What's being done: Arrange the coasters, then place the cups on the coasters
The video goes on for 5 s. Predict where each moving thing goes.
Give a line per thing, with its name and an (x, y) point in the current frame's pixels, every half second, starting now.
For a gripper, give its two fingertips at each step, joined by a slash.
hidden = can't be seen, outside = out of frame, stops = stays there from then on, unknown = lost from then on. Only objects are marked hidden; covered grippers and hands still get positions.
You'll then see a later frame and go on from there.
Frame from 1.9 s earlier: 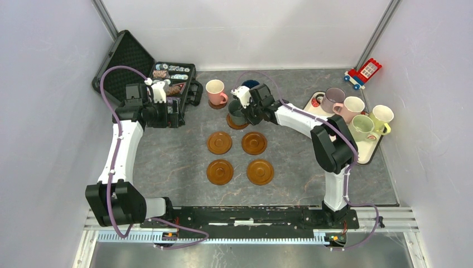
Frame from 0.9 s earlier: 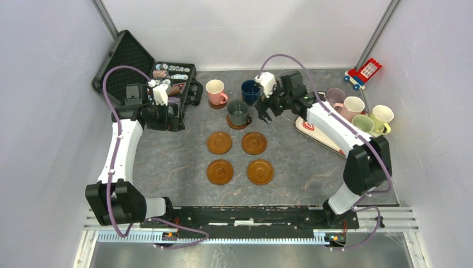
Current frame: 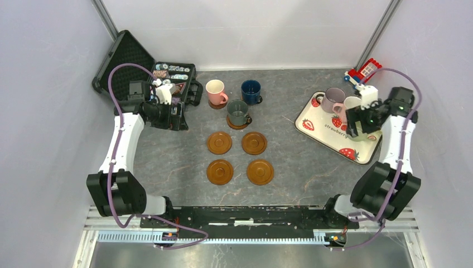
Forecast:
light green mug: (361, 127) (358, 128) (357, 129) (356, 129) (355, 132) (331, 117) (268, 125) (229, 135) (218, 134) (218, 135) (219, 138)
robot's left gripper: (170, 125)/(187, 128) (171, 124)/(189, 127) (172, 117)/(190, 121) (173, 117)/(191, 121) (174, 117)/(191, 120) (174, 118)/(191, 121) (166, 117)/(185, 119) (155, 119)/(175, 117) (151, 121)/(172, 117) stops
robot's right gripper: (346, 131)/(365, 124) (369, 137)/(383, 125) (366, 146)/(377, 134) (364, 143)/(370, 137) (366, 142)/(368, 141) (343, 128)/(345, 126) (278, 123)/(280, 121) (240, 142)/(241, 140) (230, 142)/(232, 141) (229, 145)/(231, 143) (225, 148)/(231, 143)

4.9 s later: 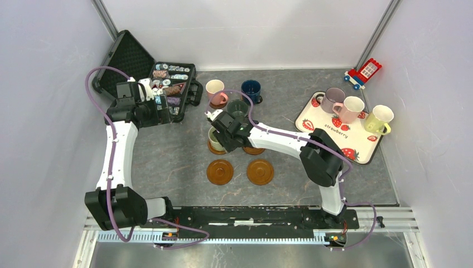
yellow mug: (379, 120) (379, 120) (379, 120) (379, 120) (378, 121) (377, 121) (375, 120) (372, 118) (371, 112) (335, 100) (294, 115)
robot's left gripper: (151, 122)/(171, 119) (151, 123)/(172, 119) (151, 122)/(172, 118) (151, 116)/(172, 113) (154, 116)/(174, 113) (158, 112)/(178, 111) (158, 110)/(178, 109) (158, 110)/(178, 109) (158, 109)/(178, 109) (159, 109)/(178, 109) (158, 113)/(178, 113)
robot's right gripper: (226, 148)/(231, 143) (222, 152)/(230, 146) (244, 124)/(259, 112) (314, 97)/(336, 98) (350, 115)/(372, 115) (374, 126)/(396, 119) (372, 131)/(389, 125) (371, 132)/(379, 130) (373, 134)/(376, 133) (351, 120)/(354, 119) (296, 128)/(298, 127)

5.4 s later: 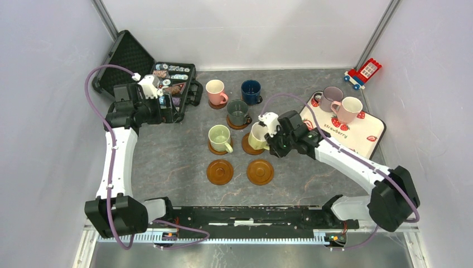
robot's right gripper: (270, 152)/(272, 150) (267, 153)/(269, 151) (265, 151)/(267, 149) (259, 152)/(269, 144) (280, 135)/(297, 126) (305, 103)/(326, 104) (326, 100)/(346, 106) (335, 102)/(355, 109) (337, 101)/(358, 107) (344, 105)/(365, 106) (346, 99)/(368, 101)

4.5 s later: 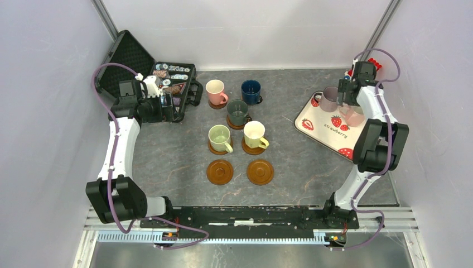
pale pink mug: (353, 114) (355, 114) (356, 115) (356, 117) (356, 121) (358, 124) (349, 127) (342, 129) (341, 129) (341, 128) (341, 124)
robot's right gripper: (343, 105)/(364, 106) (346, 100)/(368, 101) (344, 105)/(365, 112) (343, 108)/(363, 115) (347, 121)/(366, 126) (351, 115)/(372, 117) (354, 110)/(354, 110) (353, 111)/(365, 112) (343, 141)/(352, 142) (348, 139)/(356, 139) (349, 135)/(350, 134)

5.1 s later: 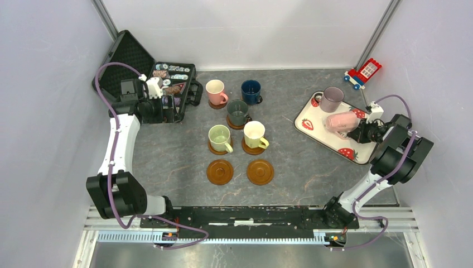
pale pink mug: (341, 123) (346, 118) (331, 118) (328, 121) (327, 124) (327, 124) (327, 126) (327, 126) (326, 126) (322, 127) (320, 120)
robot's right gripper: (349, 134)/(349, 134) (362, 124)/(362, 124) (347, 122)/(347, 122) (340, 124)/(340, 123) (336, 129)/(340, 123) (337, 128)/(347, 113) (345, 113)/(352, 97) (343, 121)/(340, 105) (337, 122)/(332, 107) (333, 126)/(331, 118) (331, 124)/(332, 122)

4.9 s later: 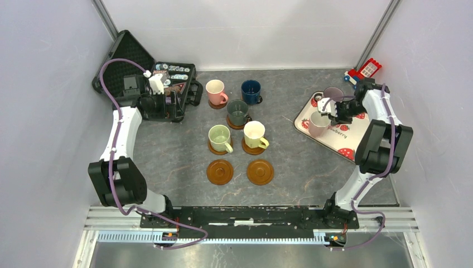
pale pink mug: (319, 124) (322, 109) (306, 91) (258, 110) (234, 144) (221, 165) (221, 165) (216, 165) (217, 165) stops
robot's left gripper: (165, 114)/(183, 114) (165, 114)/(183, 114) (163, 111)/(182, 111) (162, 116)/(181, 114) (160, 117)/(179, 114) (157, 119)/(176, 116) (156, 120)/(176, 117) (156, 121)/(176, 117) (156, 121)/(175, 117) (156, 121)/(175, 117) (159, 118)/(177, 114)
robot's right gripper: (330, 122)/(330, 121) (335, 113)/(336, 111) (322, 96)/(324, 95) (268, 119)/(270, 117) (236, 160)/(238, 158) (233, 171)/(234, 169) (232, 171)/(233, 169) (226, 172)/(231, 167) (224, 175)/(231, 167) (226, 178)/(237, 165) (234, 134)/(248, 115)

